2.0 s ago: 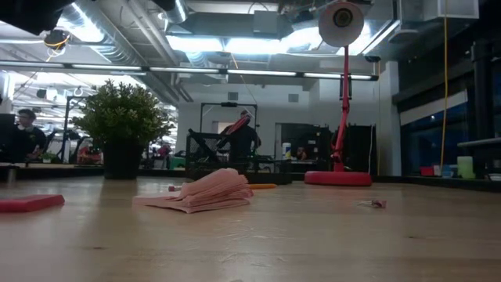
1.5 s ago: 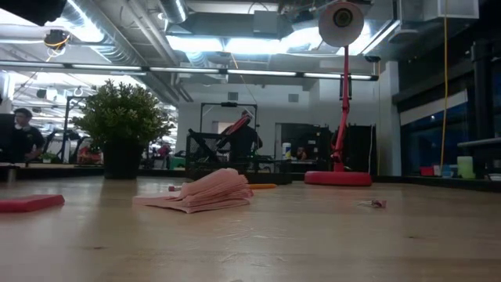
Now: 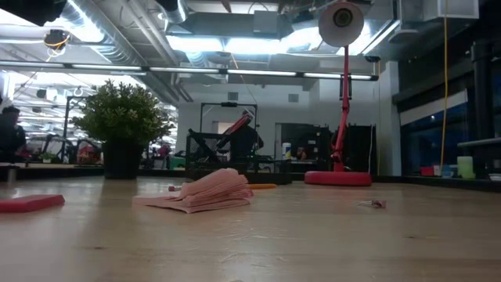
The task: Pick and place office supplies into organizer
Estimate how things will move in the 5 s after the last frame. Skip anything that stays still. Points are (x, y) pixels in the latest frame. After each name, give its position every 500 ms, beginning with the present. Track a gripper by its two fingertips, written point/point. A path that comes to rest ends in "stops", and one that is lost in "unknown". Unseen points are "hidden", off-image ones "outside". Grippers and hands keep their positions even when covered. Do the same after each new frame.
orange pencil: (225, 2) (212, 2) (207, 14) (210, 33) (214, 53) (216, 67) (215, 82) (214, 101) (212, 117) (214, 132) (220, 145)
robot's left gripper: outside outside outside (213, 20)/(213, 19) (217, 47)/(217, 47) (222, 64)/(222, 64) (215, 81)/(216, 81) (215, 107)/(215, 107) (214, 119)/(215, 119) stops

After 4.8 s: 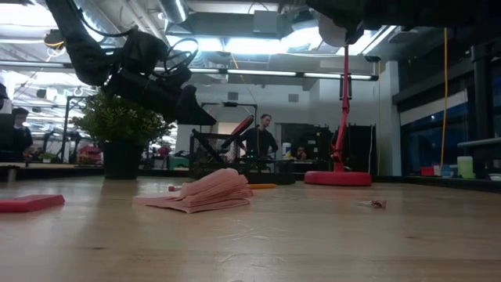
robot's left gripper: (213, 121)/(215, 121) (216, 111)/(219, 109) (221, 79)/(222, 76) (213, 47)/(211, 44) (192, 78)/(192, 78) (201, 106)/(201, 106) (223, 131)/(223, 131) (230, 144)/(230, 144) (249, 135)/(249, 135) (244, 155)/(245, 155) (241, 159)/(244, 159)
robot's right gripper: outside outside outside outside outside outside (307, 3)/(307, 3) (341, 6)/(341, 7) (339, 18)/(338, 18) stops

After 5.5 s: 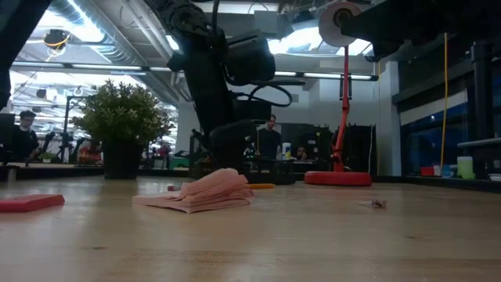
robot's left gripper: (234, 188)/(237, 191) (236, 190)/(236, 191) (236, 185)/(236, 185) (246, 112)/(246, 112) (234, 117)/(234, 117) (238, 150)/(238, 151) (237, 182)/(238, 184) (232, 195)/(234, 197) (228, 197)/(229, 198) (222, 199)/(222, 200) (218, 199)/(218, 200)
robot's right gripper: (340, 23)/(340, 23) (340, 24)/(340, 24) (341, 27)/(340, 27) (341, 29)/(341, 29) (341, 30)/(341, 30) (342, 31)/(341, 32) (342, 33)/(342, 34) stops

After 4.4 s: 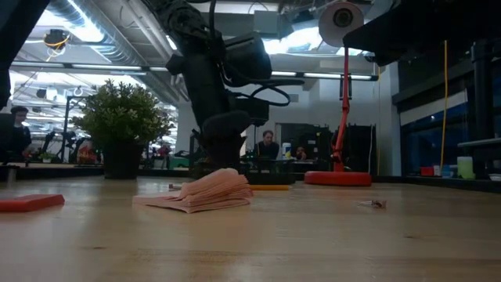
orange pencil: (228, 187) (228, 187) (229, 188) (229, 188) (232, 154) (235, 110) (238, 67) (231, 73) (217, 79) (220, 95) (220, 116)
robot's left gripper: (224, 198)/(225, 199) (218, 199)/(218, 200) (218, 199)/(218, 200) (219, 198)/(218, 198) (209, 169)/(209, 169) (222, 122)/(222, 122) (234, 68)/(234, 68) (231, 72)/(231, 71) (216, 80)/(216, 80) (219, 95)/(219, 94) (221, 114)/(222, 114)

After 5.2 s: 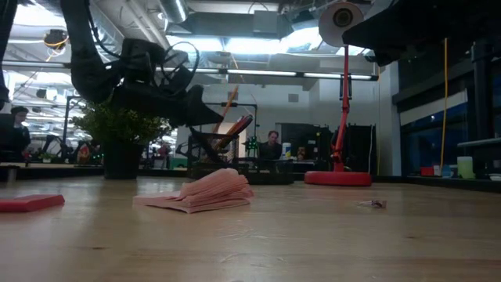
orange pencil: (219, 123) (220, 143) stops
robot's left gripper: (221, 118)/(222, 118) (221, 118)/(223, 118) (225, 80)/(227, 77) (204, 45)/(204, 45) (163, 23)/(163, 23) (133, 8)/(133, 8) (133, 8)/(133, 8) stops
robot's right gripper: (342, 33)/(342, 33) (342, 32)/(342, 33) (341, 31)/(341, 31) (338, 12)/(338, 13) (353, 26)/(353, 26) (393, 57)/(393, 57) (415, 97)/(418, 101) (387, 123)/(399, 130) (369, 176)/(382, 174) (367, 190)/(381, 186) (369, 209)/(382, 201)

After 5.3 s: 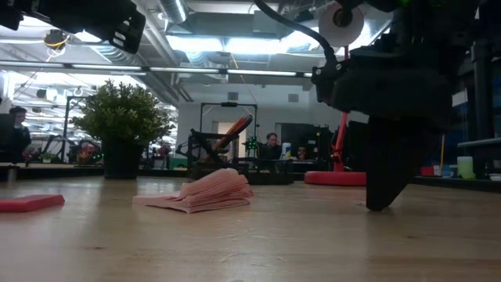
small binder clip: (373, 204) (370, 204) (368, 204) (347, 193) hidden hidden hidden hidden hidden hidden hidden
robot's left gripper: (132, 12)/(132, 11) (132, 12)/(132, 11) (132, 13)/(131, 13) (130, 19)/(130, 19) (130, 20)/(130, 19) (130, 20)/(129, 20) (128, 27)/(127, 26) (127, 29)/(127, 29) stops
robot's right gripper: (371, 210)/(380, 204) (370, 209)/(376, 206) (364, 207)/(369, 205) (343, 195)/(348, 193) (303, 146)/(308, 146) (268, 56)/(274, 59) (262, 47)/(267, 48) (229, 58)/(233, 60) (217, 89)/(221, 91) (228, 120)/(232, 121) (224, 135)/(228, 136)

